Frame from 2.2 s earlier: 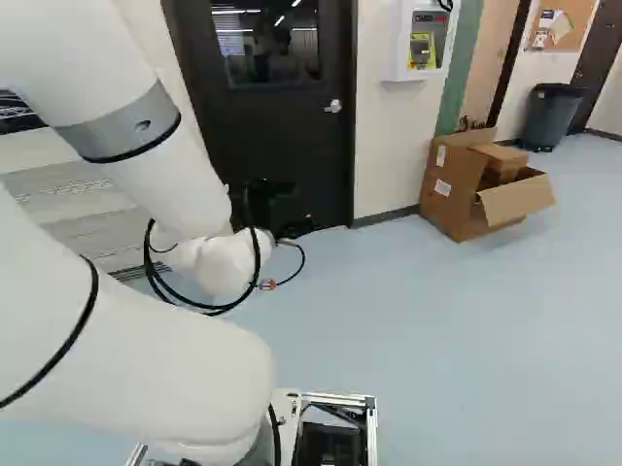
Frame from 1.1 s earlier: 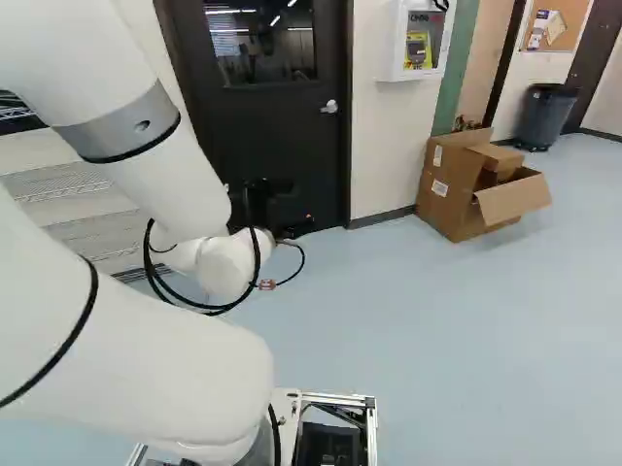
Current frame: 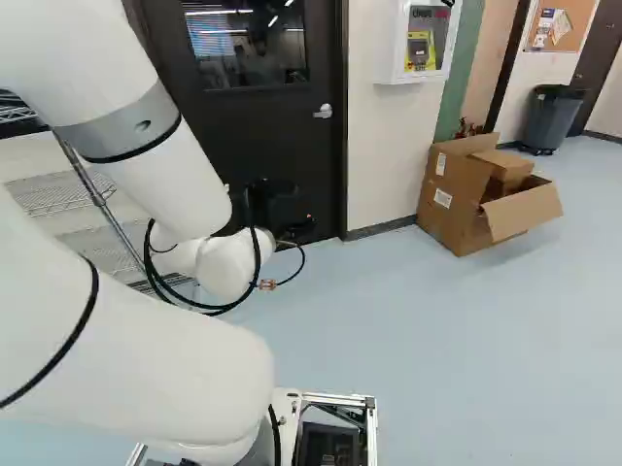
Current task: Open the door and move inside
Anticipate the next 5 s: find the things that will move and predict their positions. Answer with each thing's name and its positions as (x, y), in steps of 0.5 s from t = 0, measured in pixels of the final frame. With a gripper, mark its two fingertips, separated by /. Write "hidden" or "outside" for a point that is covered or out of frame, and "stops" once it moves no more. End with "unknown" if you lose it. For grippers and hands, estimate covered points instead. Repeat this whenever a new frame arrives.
dark door with window and lever handle: (256, 120) (247, 125) (239, 129) (230, 134) (223, 139) (218, 144) (223, 148) (224, 150) stops
black two-finger gripper: (271, 220)/(313, 222) (271, 220)/(313, 222) (271, 220)/(313, 222) (271, 220)/(313, 222) (271, 220)/(313, 222) (271, 220)/(313, 222) (271, 220)/(313, 222) (272, 219)/(313, 221) (272, 218)/(314, 220) (273, 206)/(314, 208) (273, 192)/(315, 193)

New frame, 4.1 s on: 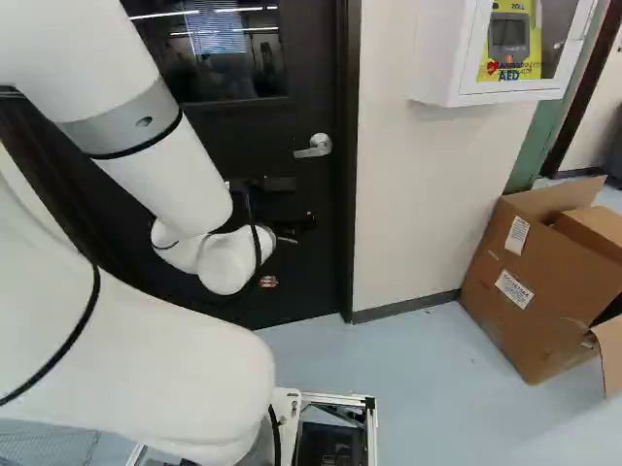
black two-finger gripper: (272, 217)/(314, 219) (273, 203)/(314, 205) (273, 189)/(315, 190) (274, 175)/(315, 176) (273, 161)/(313, 162) (272, 150)/(312, 150) (272, 146)/(310, 146) (272, 143)/(308, 143) (273, 149)/(307, 149) (275, 160)/(308, 161) (277, 171)/(309, 172)

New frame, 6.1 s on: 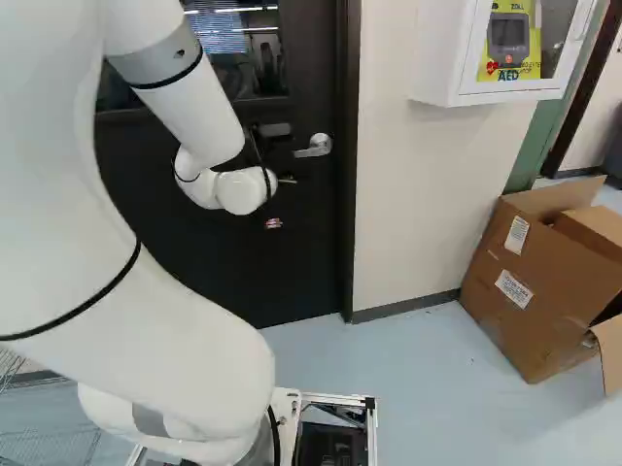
black two-finger gripper: (275, 169)/(309, 170) (274, 158)/(309, 159) (272, 147)/(308, 148) (272, 137)/(309, 138) (277, 133)/(314, 134) (283, 140)/(317, 141) (285, 148)/(318, 149) (287, 156)/(318, 157) (288, 164)/(317, 165) stops

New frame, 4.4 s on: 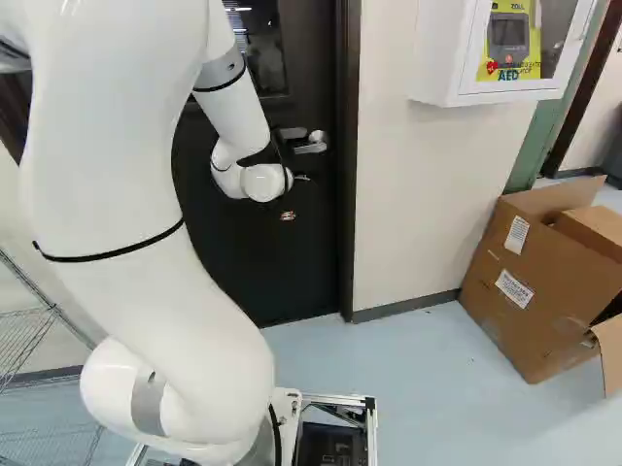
dark door with window and lever handle: (224, 150) (224, 150) (223, 149) (221, 147) (219, 145) (217, 144) (215, 143) (211, 141) (207, 139) stops
black two-finger gripper: (289, 170)/(317, 171) (290, 166)/(317, 167) (292, 162)/(316, 163) (289, 159)/(313, 160) (286, 156)/(309, 157) (280, 155)/(302, 155) (272, 154)/(293, 154) (264, 154)/(285, 154) stops

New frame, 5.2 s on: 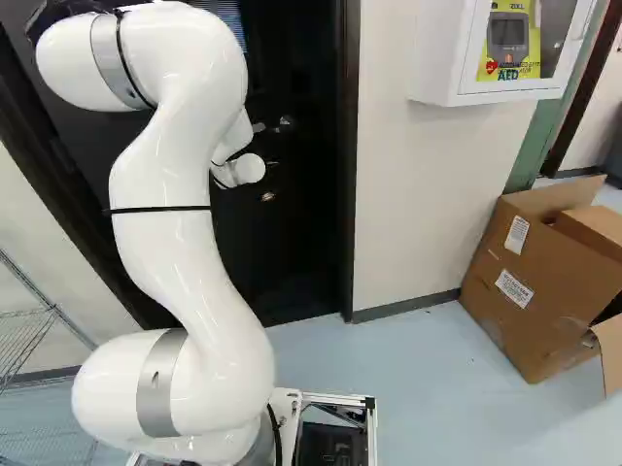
dark door with window and lever handle: (204, 138) (204, 138) (204, 138) (204, 138) (204, 138) (204, 138) (204, 138) (204, 138) (206, 139) (217, 140) (228, 143)
black two-finger gripper: (261, 155)/(284, 155) (260, 157)/(285, 157) (260, 161)/(287, 162) (261, 167)/(290, 168) (261, 173)/(293, 174) (263, 181)/(297, 182) (264, 188)/(300, 189) stops

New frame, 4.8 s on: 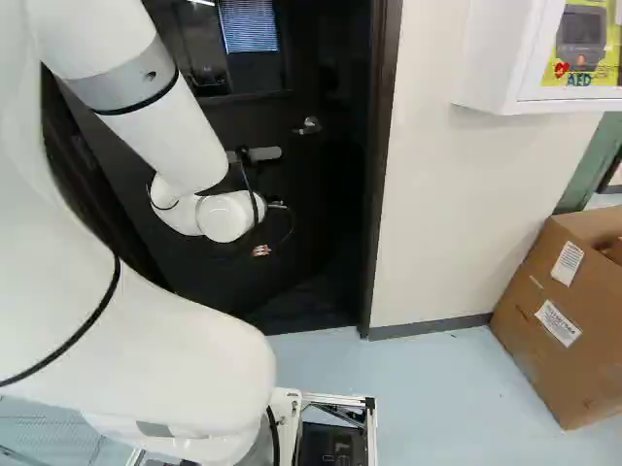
dark door with window and lever handle: (226, 142) (229, 145) (227, 148) (226, 150) (225, 153) (224, 157) (224, 160) (224, 162) (224, 162) (216, 160) (206, 157)
black two-finger gripper: (264, 189)/(300, 190) (264, 189)/(300, 190) (264, 189)/(300, 190) (264, 189)/(300, 190) (264, 189)/(300, 190) (264, 189)/(300, 190) (264, 189)/(300, 190) (264, 188)/(299, 189) (260, 183)/(294, 184) (255, 176)/(286, 177) (248, 171)/(278, 171)

